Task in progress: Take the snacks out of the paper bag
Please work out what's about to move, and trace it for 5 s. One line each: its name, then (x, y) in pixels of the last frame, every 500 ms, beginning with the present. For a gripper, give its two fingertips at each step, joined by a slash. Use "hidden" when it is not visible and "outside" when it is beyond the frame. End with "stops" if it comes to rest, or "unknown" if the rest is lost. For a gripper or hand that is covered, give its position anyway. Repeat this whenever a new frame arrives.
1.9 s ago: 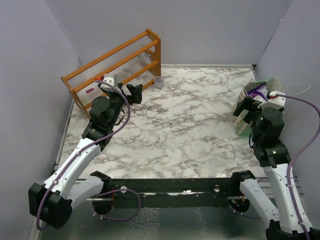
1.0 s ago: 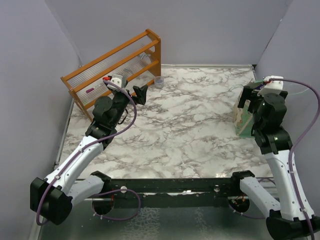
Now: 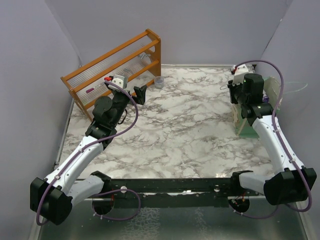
green paper bag: (255, 106) (247, 107) (232, 113) (193, 127) (179, 129) stops
purple snack packet: (258, 94) hidden (234, 104) (193, 118) (177, 123) (174, 122) stops
robot's left gripper: (128, 80)/(146, 85) (127, 80)/(145, 85) (127, 81)/(145, 85) (124, 82)/(142, 85) (103, 108)/(116, 108) (140, 127)/(148, 124) (145, 129)/(152, 128) (147, 123)/(154, 124) (151, 125)/(156, 128) (152, 123)/(156, 125) (152, 122)/(155, 125)
robot's right gripper: (231, 92)/(234, 91) (222, 95)/(222, 95) (210, 102)/(210, 102) (170, 117)/(170, 117) (146, 124)/(150, 119) (178, 126)/(187, 110) (187, 128)/(198, 111) (190, 129)/(201, 111) (190, 129)/(201, 112) (174, 131)/(182, 115) (158, 131)/(160, 123)

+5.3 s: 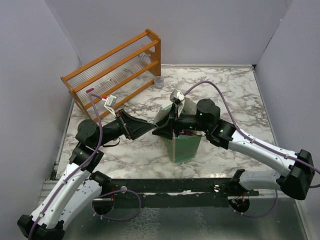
green paper bag: (178, 130) (178, 130) (179, 130) (179, 130) (176, 131) (170, 133) (157, 131) (144, 128) (147, 135) (147, 134) (146, 132)
purple snack packet: (173, 122) (173, 122) (173, 122) (174, 121) (171, 122) (166, 125) (162, 126) (158, 128) (159, 139) (161, 138) (161, 136)
green and yellow snack packet: hidden hidden hidden hidden hidden (175, 121) (163, 120) (149, 119) (156, 129) hidden hidden
robot's left gripper: (152, 122)/(155, 124) (151, 124)/(154, 125) (158, 127)/(159, 129) (161, 124)/(161, 126) (163, 123)/(163, 123) (151, 109)/(151, 109) (141, 94)/(141, 94) (140, 102)/(140, 102) (145, 117)/(145, 117) (146, 119)/(146, 119) (144, 125)/(144, 125)
robot's right gripper: (152, 132)/(154, 126) (155, 133)/(155, 133) (155, 135)/(155, 135) (155, 136)/(155, 136) (156, 136)/(156, 136) (174, 130)/(181, 113) (181, 126)/(191, 111) (160, 137)/(170, 127) (163, 140)/(165, 134) (162, 145)/(169, 132) (157, 144)/(160, 138)

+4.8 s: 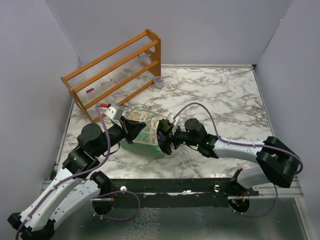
purple snack packet: (162, 136) (161, 136) (169, 133) (197, 124) (212, 109) (226, 93) (237, 86) stops
robot's left gripper: (146, 122)/(146, 122) (141, 127)/(141, 127) (141, 129)/(141, 129) (138, 128)/(138, 128) (137, 128)/(137, 128) (136, 128)/(136, 128) (136, 128)/(136, 128) (137, 129)/(137, 129) (140, 130)/(140, 130) (137, 130)/(137, 130) (136, 129)/(136, 129)
robot's right gripper: (157, 146)/(163, 135) (160, 141)/(162, 138) (174, 135)/(176, 133) (211, 125)/(214, 126) (214, 112)/(217, 113) (229, 92)/(230, 94) (239, 86)/(242, 98) (234, 103)/(241, 115) (202, 123)/(209, 123) (168, 151)/(174, 146) (156, 149)/(161, 140)

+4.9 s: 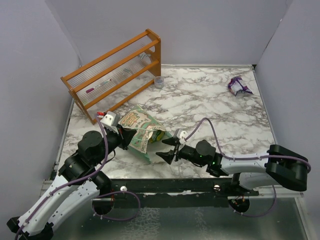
green paper bag: (146, 134) (144, 134) (144, 134) (143, 134) (142, 134) (140, 134) (139, 135) (138, 135) (137, 135) stops
green and yellow snack packet: (155, 135) (153, 135) hidden (151, 139) (153, 141) (157, 141) (170, 138) (194, 124) (227, 110) hidden (238, 113)
blue candy packet: hidden hidden hidden (154, 157) (158, 157) (161, 157) (154, 160) (153, 160) (151, 161) (147, 163) (146, 164)
robot's left gripper: (136, 129)/(136, 129) (136, 130)/(136, 130) (136, 129)/(136, 129) (135, 129)/(135, 129) (132, 128)/(132, 128) (131, 126)/(131, 126) (125, 119)/(125, 119) (125, 123)/(125, 123) (124, 125)/(124, 125) stops
robot's right gripper: (157, 151)/(162, 141) (151, 146)/(155, 139) (147, 139)/(147, 139) (151, 139)/(151, 139) (159, 143)/(159, 143) (161, 131)/(161, 131) (170, 125)/(170, 125) (196, 110)/(196, 110) (225, 89)/(225, 89) (243, 105)/(243, 105) (228, 103)/(232, 106)

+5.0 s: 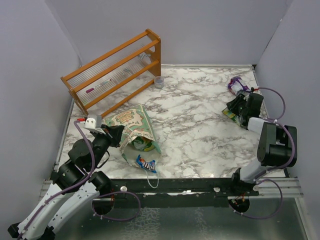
blue candy packet: (146, 164) (146, 164) (146, 164) (146, 164) (145, 163) (145, 161) (144, 160) (144, 157) (156, 152) (179, 140) (195, 125)
green and yellow snack packet: (142, 142) (142, 142) (142, 142) (142, 142) (142, 142) (142, 142) (142, 142) (142, 143) (142, 144) (140, 150) (138, 153)
robot's right gripper: (228, 103)/(232, 106) (198, 114)/(206, 111) (171, 171)/(172, 158) (149, 179)/(151, 166) (144, 170)/(147, 161) (144, 165)/(145, 163) (145, 165)/(146, 163) (145, 162)/(146, 160) (155, 159)/(156, 157) (180, 143)/(181, 142) (196, 127)/(197, 126)

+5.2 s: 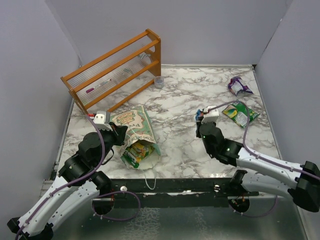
blue candy packet: (199, 119) (227, 126) (242, 135) (245, 134) stops
robot's right gripper: (198, 121)/(199, 121) (234, 124)/(234, 125) (247, 136)/(248, 136) (245, 126)/(251, 140) (218, 116)/(227, 124) (171, 160)/(177, 147) (158, 183)/(154, 163) (149, 167)/(144, 152) (143, 159)/(137, 150) (138, 155)/(134, 150) (140, 154)/(138, 150)

